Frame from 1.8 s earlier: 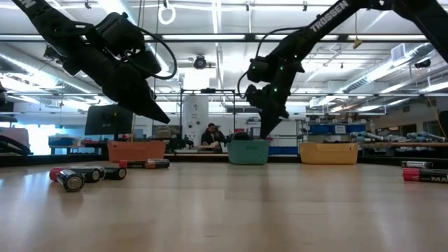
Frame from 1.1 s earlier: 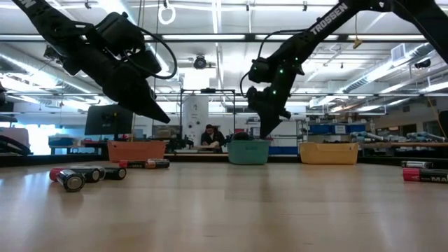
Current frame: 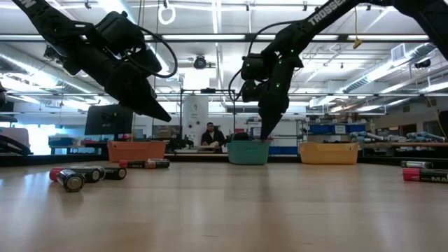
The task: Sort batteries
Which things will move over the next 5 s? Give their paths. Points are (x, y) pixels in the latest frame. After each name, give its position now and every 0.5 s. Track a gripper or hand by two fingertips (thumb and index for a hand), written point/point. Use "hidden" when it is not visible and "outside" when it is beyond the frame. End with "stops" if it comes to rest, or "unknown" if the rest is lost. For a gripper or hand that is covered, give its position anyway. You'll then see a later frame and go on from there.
robot's left gripper: (169, 120)/(169, 120) (169, 120)/(169, 120) (169, 120)/(169, 120) (169, 120)/(169, 120) (169, 120)/(169, 120) (169, 120)/(169, 120) (169, 120)/(169, 120) (165, 122)/(165, 122) (142, 115)/(142, 114) (118, 111)/(117, 110) (90, 90)/(89, 89)
robot's right gripper: (261, 141)/(261, 141) (254, 144)/(254, 144) (250, 136)/(250, 136) (251, 135)/(251, 135) (248, 135)/(249, 135) (253, 137)/(254, 137) (254, 136)/(255, 138) (250, 126)/(250, 126) (254, 113)/(254, 113) (256, 103)/(256, 104) (253, 92)/(253, 92)

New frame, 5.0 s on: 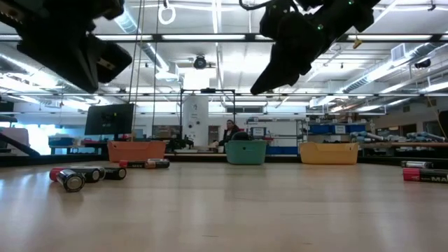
green plastic bin: (246, 152) (246, 152) (246, 152) (246, 152) (246, 152) (246, 152) (246, 152) (246, 152) (244, 152) (240, 152) (237, 152)
red and black battery: (71, 180) (71, 180) (71, 180) (72, 180) (145, 141) (222, 107) hidden hidden hidden hidden hidden
hand on the left: outside outside outside outside outside outside (122, 4)/(147, 35) (79, 32)/(117, 66) (43, 62)/(91, 98) (30, 82)/(81, 116) (18, 102)/(71, 133)
robot's left gripper: (90, 90)/(89, 89) (50, 128)/(30, 128) (85, 153)/(46, 159) (72, 187)/(56, 191) (170, 102)/(168, 102) (227, 108)/(227, 107) (242, 133)/(242, 133) (235, 147)/(235, 147) (233, 147)/(234, 147) (230, 153)/(230, 153) (226, 155)/(227, 155)
robot's right gripper: (253, 92)/(253, 92) (254, 86)/(254, 86) (256, 85)/(256, 86) (258, 88)/(258, 89) (286, 76)/(285, 76) (289, 96)/(289, 96) (289, 99)/(289, 99) stops

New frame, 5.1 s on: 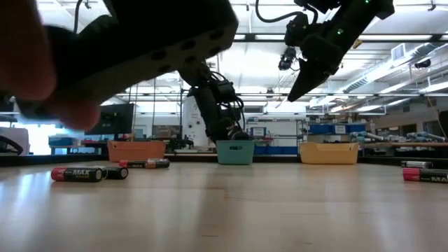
silver and black battery: (415, 165) (415, 165) (415, 165) (415, 165) (415, 165) (415, 165) (415, 165) (415, 165) (415, 165) (415, 165) (379, 166)
hand on the left: (34, 90)/(83, 120) (99, 28)/(115, 74) outside outside outside outside outside outside outside outside outside
robot's left gripper: (227, 154)/(227, 154) (230, 147)/(231, 147) (242, 115)/(242, 115) (227, 86)/(227, 86) (190, 69)/(190, 69) (183, 78)/(183, 78) (183, 79)/(183, 78) (182, 84)/(182, 84) stops
robot's right gripper: (290, 101)/(290, 101) (293, 103)/(293, 103) (309, 98)/(309, 98) (313, 111)/(313, 111) (358, 137)/(359, 137) (368, 140)/(370, 140) (383, 142)/(389, 139) (397, 152)/(404, 149) (405, 164)/(411, 161) (404, 171)/(409, 168) (368, 167)/(370, 167)

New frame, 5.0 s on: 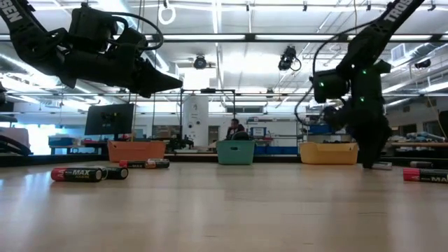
silver and black battery: (379, 166) (288, 114) hidden hidden hidden hidden hidden hidden hidden hidden hidden
robot's right gripper: (368, 167)/(370, 167) (278, 110)/(280, 112) (230, 114)/(232, 115) (234, 142)/(235, 143) (234, 142)/(235, 143) (231, 146)/(233, 146) (229, 148)/(233, 149) (244, 113)/(245, 113) (324, 119)/(324, 119) (388, 145)/(390, 144) (420, 155)/(420, 155)

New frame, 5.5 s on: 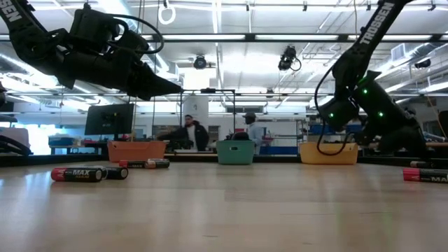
copper and black battery: (421, 165) (421, 165) (411, 165) (391, 165) (383, 165) (357, 152) (273, 92) (254, 57) (243, 35) (242, 32) (225, 34)
robot's left gripper: (181, 90)/(181, 90) (181, 90)/(181, 90) (181, 90)/(181, 90) (181, 90)/(181, 90) (181, 91)/(181, 91) (183, 84)/(183, 84) (205, 54)/(203, 48) (236, 41)/(233, 22) (251, 26)/(247, 9) (252, 17)/(251, 13) (241, 14)/(239, 9)
robot's right gripper: (432, 160)/(432, 159) (430, 162)/(430, 162) (403, 156)/(403, 156) (383, 155)/(388, 153) (380, 172)/(388, 170) (368, 167)/(370, 166) (256, 71)/(257, 74) (241, 41)/(241, 44) (241, 37)/(241, 40) (241, 32)/(241, 35) (240, 37)/(243, 44)

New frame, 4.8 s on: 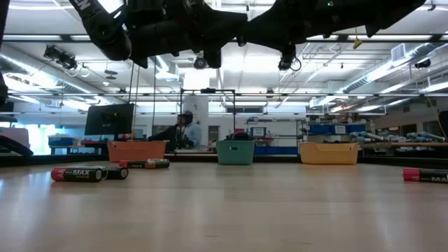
copper and black battery: (239, 32) (204, 37) (151, 100) (133, 140) hidden hidden hidden hidden hidden hidden hidden
red and black battery: (429, 176) (429, 176) (429, 176) (429, 176) (429, 176) (429, 176) (429, 176) (429, 176) (429, 176) (427, 176) (419, 175)
robot's left gripper: (248, 20)/(247, 16) (215, 33)/(214, 30) (158, 103)/(158, 103) (139, 143)/(140, 144) (140, 154)/(141, 155) (140, 151)/(144, 153) (170, 101)/(170, 100) (176, 64)/(176, 64) (177, 48)/(177, 48) stops
robot's right gripper: (240, 33)/(241, 39) (249, 53)/(253, 59) (258, 74)/(260, 77) (266, 87)/(268, 89) (266, 88)/(268, 89) (268, 89)/(269, 91) (315, 102)/(314, 104) (393, 124)/(393, 125) (437, 166)/(431, 165) (431, 184)/(425, 181) (396, 171)/(393, 170)

